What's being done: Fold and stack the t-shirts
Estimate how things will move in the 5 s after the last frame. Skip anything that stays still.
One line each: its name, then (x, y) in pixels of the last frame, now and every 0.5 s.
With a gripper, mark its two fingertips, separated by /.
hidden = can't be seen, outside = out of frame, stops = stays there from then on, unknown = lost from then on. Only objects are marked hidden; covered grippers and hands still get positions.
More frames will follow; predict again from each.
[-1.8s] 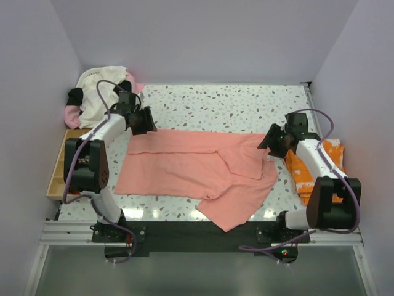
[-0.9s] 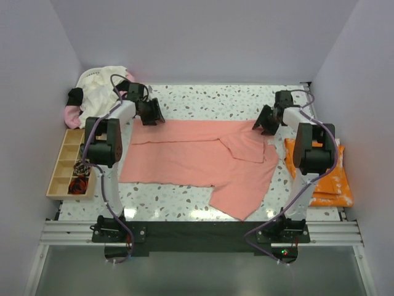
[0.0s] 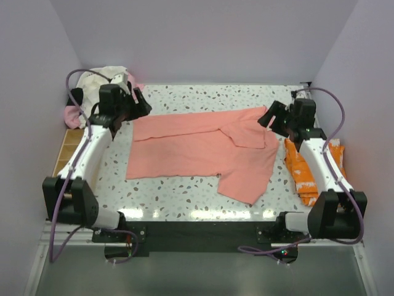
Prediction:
salmon pink t-shirt: (207, 149) (207, 149) (207, 149) (207, 149) (207, 148) (206, 146) (205, 142) (204, 137) stops
robot's left gripper: (136, 113)/(151, 108) (135, 172)/(148, 165) (133, 179)/(146, 171) (140, 175)/(147, 171) (145, 173)/(145, 173) (142, 170)/(142, 170) (143, 161)/(143, 161) (146, 149)/(146, 149) (146, 157)/(146, 157) (145, 157)/(145, 157) (147, 165)/(147, 165)
robot's right gripper: (259, 121)/(271, 127) (255, 178)/(268, 186) (254, 197)/(268, 206) (252, 195)/(261, 202) (255, 192)/(255, 192) (256, 172)/(256, 172) (253, 150)/(253, 150) (249, 133)/(249, 133) (257, 126)/(257, 126) stops

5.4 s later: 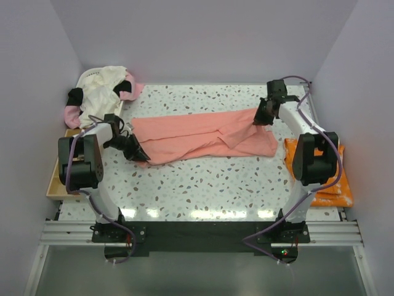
robot's left gripper: (149, 160)/(150, 159) (147, 150)/(147, 150) (142, 149)/(142, 148) (140, 153)/(140, 153) (140, 148)/(140, 147) (128, 146)/(140, 133) (142, 153)/(156, 143) (138, 154)/(154, 146) (142, 149)/(161, 145) (138, 150)/(156, 147) (144, 152)/(162, 149)
robot's right gripper: (255, 123)/(255, 123) (257, 121)/(257, 121) (259, 131)/(259, 131) (264, 144)/(264, 144) (257, 133)/(264, 135) (260, 123)/(273, 127) (257, 133)/(269, 137) (255, 139)/(267, 143) (253, 139)/(265, 143) stops

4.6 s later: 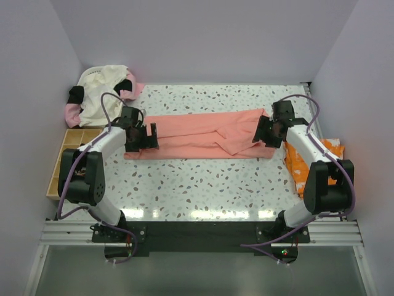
robot's left gripper: (139, 150)/(158, 148) (143, 152)/(161, 150) (131, 140)/(151, 140) (134, 131)/(154, 131) (143, 149)/(161, 148) (131, 146)/(151, 147) (133, 135)/(153, 135) (152, 130)/(171, 130) (156, 133)/(174, 134) (157, 136)/(175, 137) (157, 137)/(175, 137)
robot's right gripper: (253, 141)/(265, 145) (253, 142)/(265, 146) (253, 143)/(265, 148) (253, 144)/(265, 149) (253, 145)/(265, 149) (253, 146)/(264, 150) (249, 147)/(261, 152) (246, 147)/(255, 151) (242, 134)/(251, 138) (243, 133)/(252, 137) (243, 129)/(253, 132)

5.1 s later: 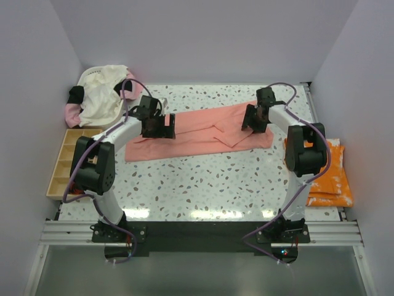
salmon pink t-shirt: (201, 132) (201, 132) (201, 132) (201, 132) (200, 133) (202, 147) (207, 164) stops
robot's left gripper: (157, 137)/(175, 137) (157, 138)/(175, 138) (156, 138)/(175, 138) (166, 109)/(184, 109) (166, 123)/(183, 124) (171, 161)/(187, 160) (188, 176)/(205, 179) (182, 128)/(199, 128) (192, 124)/(208, 124) (191, 124)/(207, 123) (180, 124)/(197, 122)
robot's right gripper: (243, 129)/(253, 132) (238, 113)/(248, 116) (236, 107)/(246, 110) (245, 120)/(256, 124) (239, 131)/(249, 134) (229, 110)/(238, 114) (213, 109)/(223, 113) (225, 110)/(234, 113) (220, 129)/(228, 131) (222, 130)/(222, 131) (195, 141)/(201, 139)

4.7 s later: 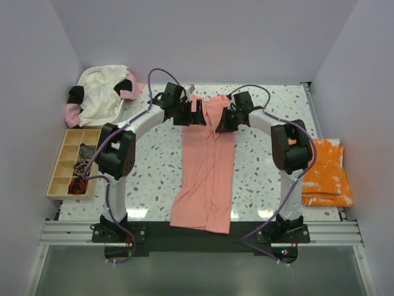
robot's left gripper: (189, 124)/(205, 124) (178, 124)/(195, 122) (178, 119)/(194, 116) (178, 120)/(194, 117) (178, 121)/(193, 118) (178, 121)/(194, 118) (178, 123)/(193, 119) (175, 127)/(190, 124) (184, 145)/(197, 143) (190, 161)/(204, 159) (181, 154)/(198, 154)
robot's right gripper: (216, 131)/(217, 131) (198, 145)/(205, 143) (211, 117)/(221, 117) (206, 111)/(216, 113) (214, 112)/(224, 114) (213, 111)/(215, 112) (195, 111)/(202, 112) (214, 122)/(225, 123) (222, 166)/(231, 167) (218, 182)/(227, 182) (222, 184)/(231, 185)

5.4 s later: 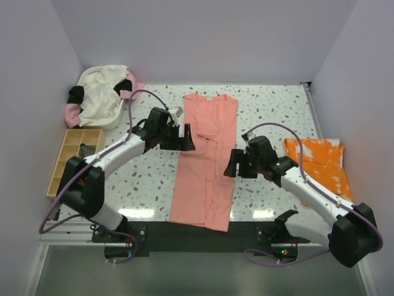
salmon pink t-shirt: (206, 163) (206, 163) (206, 163) (206, 163) (206, 163) (206, 161) (207, 155) (207, 147) (208, 144) (208, 142) (208, 141)
robot's left gripper: (177, 148)/(194, 149) (162, 192)/(180, 192) (159, 206)/(177, 204) (168, 210)/(181, 208) (172, 212)/(175, 212) (174, 212)/(174, 212) (181, 194)/(181, 194) (184, 177)/(184, 177) (186, 160)/(186, 160) (182, 153)/(188, 152) (175, 136)/(192, 135)
robot's right gripper: (224, 174)/(237, 174) (236, 201)/(246, 203) (236, 215)/(246, 217) (226, 217)/(234, 219) (222, 220)/(224, 220) (221, 217)/(221, 217) (216, 202)/(216, 202) (220, 182)/(220, 182) (223, 167)/(223, 167) (227, 162)/(230, 162) (216, 144)/(225, 144)

